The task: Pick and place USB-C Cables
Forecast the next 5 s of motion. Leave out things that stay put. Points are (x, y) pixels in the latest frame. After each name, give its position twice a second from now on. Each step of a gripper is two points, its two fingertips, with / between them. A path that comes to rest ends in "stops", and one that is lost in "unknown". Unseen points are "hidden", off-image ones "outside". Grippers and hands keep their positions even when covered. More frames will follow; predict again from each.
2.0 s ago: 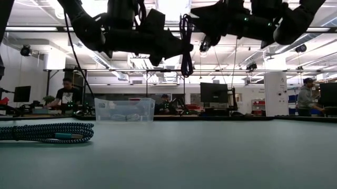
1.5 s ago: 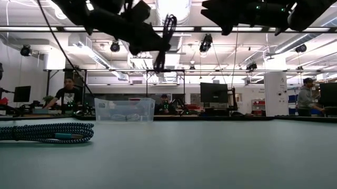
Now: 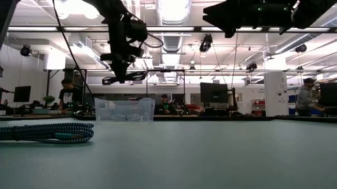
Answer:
black coiled USB-C cable: (124, 78) (123, 88) (127, 96) (128, 102) (128, 104) (129, 107) (129, 109) (129, 113) stops
robot's left gripper: (122, 82)/(122, 82) (122, 91)/(122, 91) (124, 100)/(124, 100) (126, 106)/(125, 106) (126, 109)/(126, 109) (128, 108)/(127, 109) (127, 110)/(127, 110) (128, 111)/(127, 112) (129, 109)/(128, 109) (136, 88)/(136, 89) (152, 61)/(153, 61)
robot's right gripper: (204, 12)/(203, 18) (204, 14)/(203, 19) (204, 14)/(203, 19) (204, 15)/(203, 20) (204, 15)/(203, 20) (204, 15)/(203, 20) (204, 15)/(203, 21) (204, 15)/(203, 21) (203, 16)/(203, 21) (203, 17)/(203, 22) (204, 26)/(204, 32)

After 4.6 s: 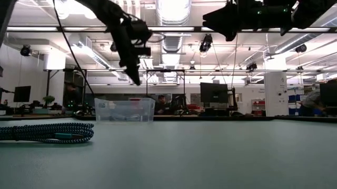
white coiled USB-C cable: hidden hidden hidden hidden hidden hidden hidden hidden (254, 84) (225, 72) (189, 58)
robot's left gripper: (139, 83)/(139, 83) (154, 56)/(154, 56) (156, 48)/(156, 49) (156, 48)/(156, 48) (156, 48)/(156, 49) (156, 48)/(156, 49) (156, 48)/(156, 49) (156, 48)/(156, 49) (157, 46)/(157, 46) (158, 43)/(159, 43) (158, 42)/(159, 42)
robot's right gripper: (203, 18)/(203, 23) (205, 31)/(205, 37) (213, 43)/(213, 53) (259, 66)/(261, 73) outside outside outside outside (284, 89)/(284, 89) (197, 61)/(197, 61) (171, 51)/(171, 51)

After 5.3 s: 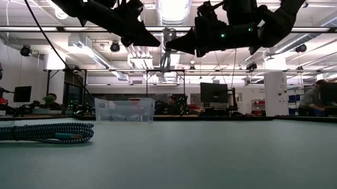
white coiled USB-C cable: (167, 49) (177, 35) (177, 32) (177, 37) (177, 38) (177, 39) (177, 41) (171, 43) (150, 58) (136, 67) (125, 70)
robot's left gripper: (158, 43)/(159, 43) (157, 44)/(157, 43) (159, 40)/(160, 39) (166, 44)/(167, 42) (174, 43)/(177, 38) (179, 45)/(181, 42) (180, 43)/(180, 43) (176, 45)/(176, 45) (149, 62)/(149, 62) (134, 70)/(134, 71) (123, 73)/(123, 73)
robot's right gripper: (168, 45)/(168, 45) (178, 30)/(178, 30) (180, 28)/(180, 28) (179, 33)/(179, 33) (179, 33)/(179, 33) (179, 34)/(179, 34) (178, 34)/(179, 37) (179, 33)/(181, 38) (185, 38)/(188, 41) (188, 37)/(190, 40) (187, 36)/(189, 39)

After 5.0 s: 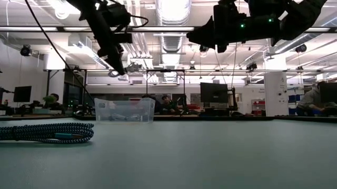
white coiled USB-C cable: (125, 70) (128, 81) (127, 94) (129, 100) (128, 102) (128, 105) (128, 106) (128, 109) (127, 113) stops
robot's left gripper: (123, 73)/(123, 73) (126, 81)/(126, 81) (123, 98)/(123, 98) (125, 102)/(125, 102) (125, 103)/(125, 103) (124, 107)/(124, 107) (125, 107)/(125, 107) (125, 107)/(124, 107) (126, 101)/(125, 101) (136, 63)/(136, 63) (140, 41)/(140, 39)
robot's right gripper: (187, 36)/(189, 39) (188, 37)/(190, 40) (188, 39)/(190, 41) (188, 39)/(190, 42) (188, 39)/(190, 42) (188, 40)/(190, 42) (188, 40)/(190, 42) (188, 40)/(190, 42) (188, 40)/(190, 42) (186, 34)/(188, 36) (185, 31)/(187, 33)

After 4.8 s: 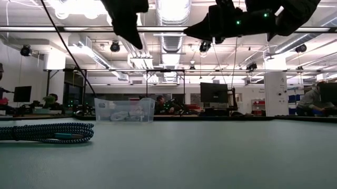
blue braided USB-C cable: (24, 133) (24, 133) (24, 133) (24, 133) (24, 133) (24, 133) (24, 133) (26, 133) (27, 132) (44, 99) (72, 79)
robot's left gripper: (141, 48)/(141, 47) (133, 28)/(132, 24) (73, 31)/(71, 24) (11, 67)/(3, 59) (3, 101)/outside (10, 110)/(4, 106) (4, 127)/outside (3, 141)/outside outside (26, 103)/(26, 103) (67, 78)/(67, 78)
robot's right gripper: (185, 32)/(187, 34) (185, 31)/(187, 33) (185, 33)/(187, 35) (185, 33)/(187, 35) (185, 33)/(187, 35) (185, 33)/(187, 36) (185, 34)/(187, 36) (185, 34)/(187, 36) (185, 34)/(187, 36) (184, 33)/(186, 36) (183, 19)/(183, 23)

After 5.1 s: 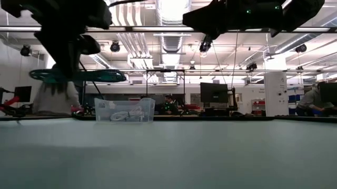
blue braided USB-C cable: (77, 76) (96, 78) (114, 80) (129, 84) (129, 95) (130, 98) (130, 106) stops
robot's left gripper: (72, 77)/(72, 77) (100, 81)/(99, 81) (123, 75)/(123, 75) (127, 84)/(127, 84) (126, 94)/(126, 94) (127, 96)/(127, 96) (127, 96)/(127, 97) (131, 90)/(131, 91) (138, 67)/(137, 66) (115, 47)/(114, 46) (100, 38)/(99, 37)
robot's right gripper: (184, 17)/(183, 22) (196, 3)/(195, 8) outside/(211, 3) outside/(211, 3) outside/(211, 3) outside/(211, 3) outside/(211, 3) (214, 1)/(211, 6) (221, 21)/(219, 24) (237, 18)/(236, 21) (245, 18)/(244, 20)

